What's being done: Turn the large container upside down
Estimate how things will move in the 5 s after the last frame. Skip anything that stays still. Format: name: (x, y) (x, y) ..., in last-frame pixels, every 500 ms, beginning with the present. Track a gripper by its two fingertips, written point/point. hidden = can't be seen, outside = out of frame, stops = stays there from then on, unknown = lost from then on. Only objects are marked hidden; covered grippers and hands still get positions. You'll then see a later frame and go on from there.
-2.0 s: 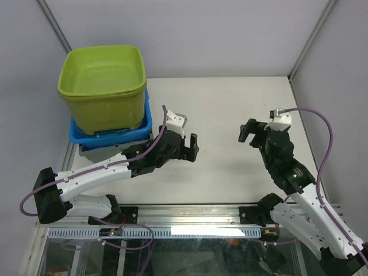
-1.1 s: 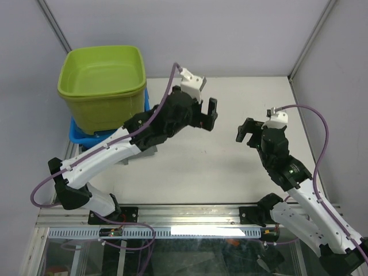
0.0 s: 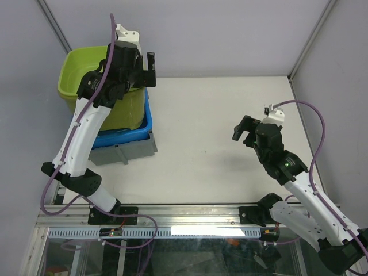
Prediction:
lime green shallow tub: (102, 72) (102, 72) (99, 73) (97, 71) (93, 69) (90, 74) (87, 73) (90, 63) (97, 62) (109, 64) (115, 68)
large olive slotted basket: (104, 94) (104, 94) (101, 94) (100, 93) (98, 94) (95, 98) stops
robot's left gripper: (129, 76)/(153, 76) (137, 79)/(147, 79) (141, 79)/(144, 79) (139, 78)/(141, 78) (131, 65)/(133, 65) (127, 76)/(130, 77) (124, 80)/(126, 80) (113, 71)/(115, 71) (108, 62)/(110, 62) (114, 61)/(116, 61) (123, 69)/(125, 70)
robot's right gripper: (236, 127)/(257, 133) (236, 127)/(256, 133) (236, 127)/(256, 133) (236, 127)/(256, 133) (229, 125)/(248, 130) (167, 115)/(181, 114) (146, 106)/(158, 106) (136, 91)/(140, 93) (126, 76)/(130, 78) (128, 86)/(132, 87) (144, 86)/(149, 88)

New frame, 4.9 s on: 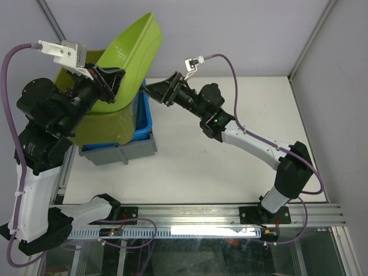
lime green shallow tub: (115, 68) (118, 71) (118, 75) (116, 78) (115, 77) (115, 77) (113, 74) (107, 71) (101, 66) (110, 99) (146, 95)
large olive slotted basket: (95, 99) (96, 99) (96, 99) (94, 99) (93, 99) (92, 99) (91, 100) (88, 101) (85, 101) (82, 90) (86, 89)
robot's left gripper: (122, 69)/(125, 70) (127, 74)/(129, 75) (129, 79)/(131, 80) (128, 85)/(130, 86) (134, 89)/(136, 90) (138, 92)/(139, 93) (141, 97)/(142, 98) (148, 106)/(148, 106) (151, 107)/(151, 107) (128, 95)/(128, 95) (133, 93)/(133, 93)
robot's right gripper: (141, 86)/(146, 88) (153, 58)/(165, 65) (148, 55)/(155, 59) (144, 67)/(152, 71) (148, 67)/(156, 73) (148, 67)/(153, 71) (152, 76)/(154, 78) (145, 78)/(151, 82) (146, 83)/(147, 85) (149, 101)/(149, 101) (181, 97)/(181, 97)

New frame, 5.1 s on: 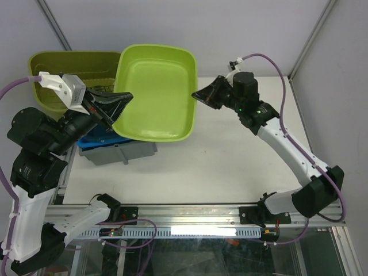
lime green shallow tub: (156, 93) (208, 112) (230, 135) (230, 136) (230, 136) (229, 129) (215, 107) (218, 107) (230, 115) (232, 124) (233, 124)
robot's left gripper: (134, 93)/(134, 93) (146, 94)/(146, 94) (163, 116)/(165, 117) (170, 151)/(180, 157) (160, 159)/(174, 166) (162, 158)/(176, 165) (164, 158)/(178, 165) (166, 158)/(179, 165) (167, 158)/(181, 166) (179, 149)/(194, 156) (201, 130)/(220, 133)
robot's right gripper: (194, 94)/(194, 95) (239, 114)/(239, 114) (253, 126)/(271, 134) (209, 129)/(229, 131) (191, 132)/(204, 135) (196, 135)/(196, 135) (211, 97)/(211, 97) (229, 100)/(228, 100) (258, 117)/(257, 121) (265, 127)/(275, 140) (265, 127)/(277, 143)

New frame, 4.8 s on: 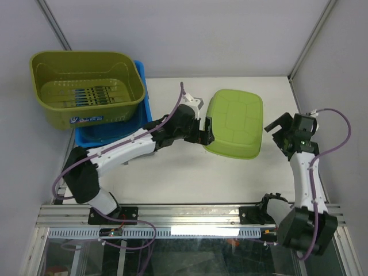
lime green shallow tub: (233, 124) (233, 124) (258, 122) (265, 122) (268, 117) (274, 110) (278, 106) stops
large olive slotted basket: (87, 89) (87, 89) (87, 89) (87, 89) (87, 89) (87, 89) (87, 89) (87, 89) (86, 88) (84, 87) (109, 69)
robot's left gripper: (195, 135)/(213, 139) (204, 119)/(221, 119) (236, 123)/(250, 122) (220, 91)/(236, 93) (198, 115)/(213, 121) (166, 106)/(184, 114) (130, 85)/(154, 83) (133, 88)/(152, 89) (133, 91)/(145, 91) (136, 90)/(140, 90) (155, 76)/(156, 76)
robot's right gripper: (267, 128)/(279, 144) (269, 136)/(282, 153) (273, 140)/(287, 158) (255, 140)/(268, 154) (243, 135)/(255, 149) (257, 118)/(269, 132) (263, 115)/(276, 129) (261, 124)/(275, 137) (261, 125)/(275, 138) stops

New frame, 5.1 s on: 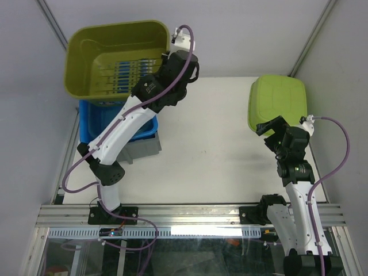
large olive slotted basket: (117, 63) (173, 71) (210, 101) (211, 120) (211, 125) (211, 125) (211, 125) (210, 120) (192, 101) (192, 104) (196, 105)
robot's left gripper: (166, 71)/(167, 71) (211, 80)/(213, 80) (235, 116)/(236, 118) (221, 138)/(230, 154) (186, 109)/(205, 121) (141, 99)/(163, 96) (141, 105)/(163, 101) (144, 107)/(165, 104) (144, 105)/(164, 102) (155, 109)/(174, 110) (172, 115)/(186, 116)
robot's right gripper: (259, 125)/(272, 138) (267, 127)/(281, 142) (304, 135)/(314, 154) (315, 136)/(327, 156) (255, 112)/(274, 117) (187, 149)/(204, 137) (196, 157)/(205, 151) (198, 147)/(199, 147) (196, 105)/(196, 106) (209, 100)/(208, 101) (221, 107)/(221, 107)

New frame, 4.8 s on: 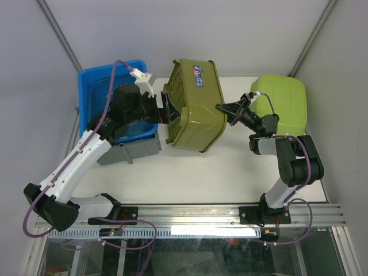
large olive slotted basket: (195, 105) (198, 105) (202, 104) (208, 101) (214, 96) (217, 93) (222, 90) (226, 90) stops
robot's left gripper: (164, 113)/(180, 114) (184, 117)/(196, 119) (200, 117)/(200, 117) (208, 115)/(209, 115) (217, 109)/(217, 109) (224, 103)/(224, 103) (232, 99)/(232, 99) (236, 100)/(236, 101) (232, 102)/(232, 102) stops
robot's right gripper: (217, 104)/(216, 105) (222, 107)/(222, 108) (227, 108)/(224, 111) (233, 106)/(238, 116) (246, 131)/(262, 141) (243, 131)/(258, 141) (241, 141)/(256, 151) (243, 144)/(258, 154) (249, 129)/(265, 140) (260, 112)/(270, 123) (257, 105)/(260, 109)

